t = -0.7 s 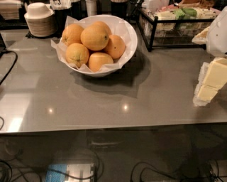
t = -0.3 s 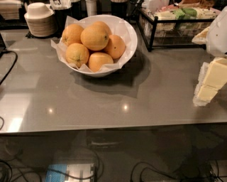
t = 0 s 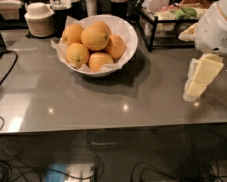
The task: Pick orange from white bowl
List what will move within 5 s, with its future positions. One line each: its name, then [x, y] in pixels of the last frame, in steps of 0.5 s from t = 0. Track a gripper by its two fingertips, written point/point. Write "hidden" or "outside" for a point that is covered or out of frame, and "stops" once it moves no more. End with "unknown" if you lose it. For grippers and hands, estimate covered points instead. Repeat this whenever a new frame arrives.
robot gripper: [188, 99]/[180, 37] [162, 88]/[147, 27] [137, 78]/[123, 20] [114, 69]/[105, 14] [100, 60]/[94, 10] [93, 52]/[90, 8] [94, 54]/[93, 14] [96, 59]/[95, 21] [96, 60]/[95, 23] [96, 59]/[95, 24] [95, 57]/[95, 25]

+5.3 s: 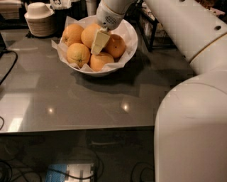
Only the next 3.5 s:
orange: [95, 37] [95, 36] [91, 32] [91, 17] [88, 6] [87, 2] [95, 10] [101, 15]
robot gripper: [95, 53]/[95, 28] [94, 50]/[95, 27] [91, 46]/[90, 23] [92, 34]/[89, 11] [91, 25]/[85, 3] [92, 21]/[84, 1] [99, 29]/[92, 5] [104, 35]/[97, 7]

